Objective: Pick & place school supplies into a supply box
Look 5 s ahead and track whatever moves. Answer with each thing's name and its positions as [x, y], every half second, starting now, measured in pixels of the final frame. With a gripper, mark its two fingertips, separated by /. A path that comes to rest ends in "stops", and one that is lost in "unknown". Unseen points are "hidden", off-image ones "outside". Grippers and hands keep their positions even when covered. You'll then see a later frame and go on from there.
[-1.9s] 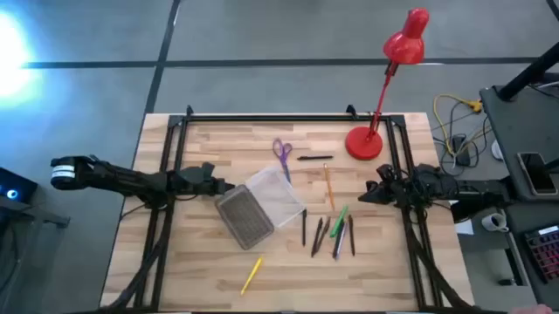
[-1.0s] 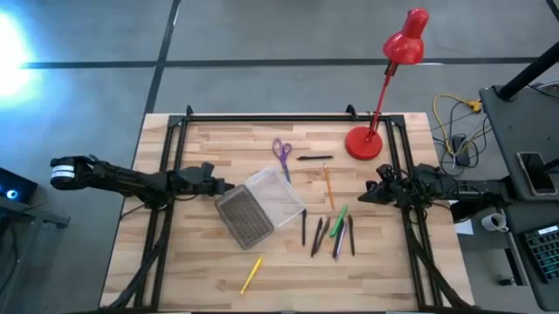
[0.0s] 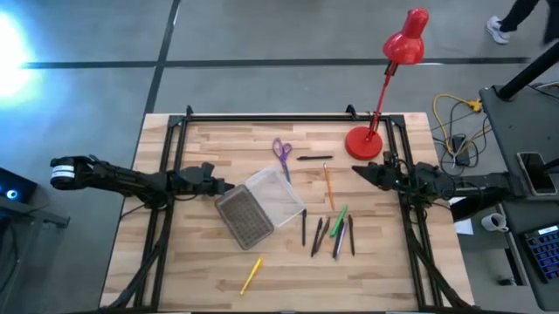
robot's left gripper: [235, 186]/[235, 186] [237, 184]/[237, 184] [241, 170]/[241, 170] [243, 164]/[246, 166] [228, 162]/[231, 165] [222, 166]/[224, 169] [215, 168]/[217, 171] stops
robot's right gripper: [351, 167]/[351, 166] [348, 152]/[348, 152] [344, 142]/[344, 142] [308, 147]/[313, 146] [288, 154]/[296, 153] [275, 145]/[281, 144] [279, 147]/[287, 146] [280, 152]/[287, 151] [276, 146]/[285, 145] [269, 139]/[275, 139] [274, 142]/[275, 142]

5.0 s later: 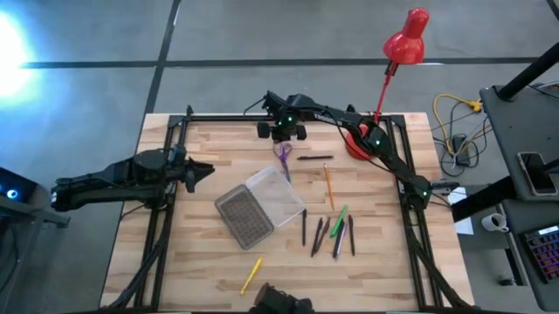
purple scissors: [283, 157] [283, 157] [283, 157] [285, 158] [290, 159] [295, 159] [300, 159] [300, 159] [300, 160] [298, 158] [297, 145]
robot's left gripper: [215, 167]/[217, 170] [233, 167]/[234, 168] [264, 148]/[264, 148] [264, 147]/[264, 147] [291, 141]/[291, 141] [266, 153]/[266, 153] [240, 158]/[240, 158] stops
robot's right gripper: [274, 142]/[275, 142] [287, 133]/[287, 132] [309, 117]/[309, 117] [320, 117]/[320, 117] [321, 127]/[321, 127] [329, 135]/[329, 135] [314, 150]/[312, 143] [315, 154]/[313, 145] [313, 155]/[310, 146] [311, 154]/[310, 150] [311, 151]/[311, 149]

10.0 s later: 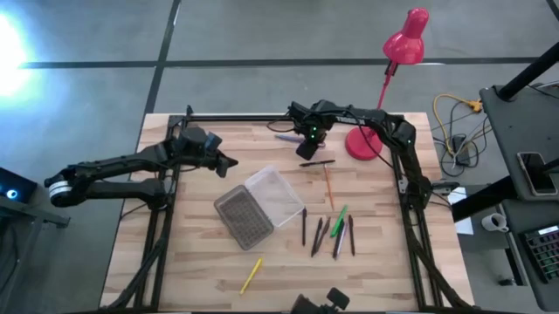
purple scissors: [300, 140] [302, 140] [304, 140] [305, 139] [304, 140] [304, 141] [302, 140] [295, 145] [293, 149] stops

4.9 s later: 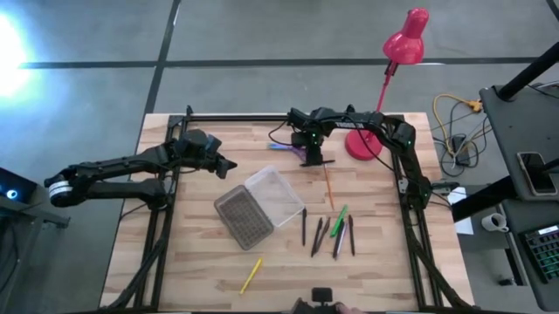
purple scissors: [293, 149] [293, 148] [286, 161] [278, 174] [274, 184] [275, 190] stops
robot's left gripper: [237, 164]/[237, 164] [237, 164]/[237, 164] [237, 164]/[237, 164] [234, 161]/[234, 161] [227, 155]/[227, 155] stops
robot's right gripper: [311, 152]/[310, 147] [313, 153]/[313, 153] [307, 144]/[308, 144] [295, 179]/[295, 179] [288, 204]/[288, 203] [291, 204]/[291, 203] [297, 206]/[297, 206] [294, 205]/[297, 199] [287, 208]/[293, 203] [288, 199]/[293, 194] [285, 207]/[294, 200]

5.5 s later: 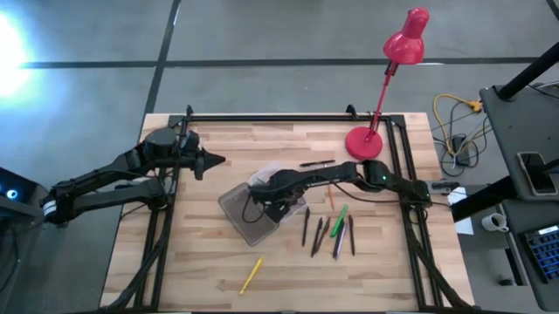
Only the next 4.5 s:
black pen: [317, 163] [317, 163] [317, 163] [317, 163] [317, 163] [317, 163] [317, 163] [318, 164] [307, 167] [290, 173]
robot's right gripper: [287, 205]/[294, 198] [290, 204]/[292, 201] [287, 200]/[290, 197] [282, 200]/[291, 189] [302, 171]/[309, 161] [316, 169]/[316, 157] [313, 169]/[312, 158] [316, 164]/[316, 161] [307, 152]/[307, 152] [282, 169]/[282, 169]

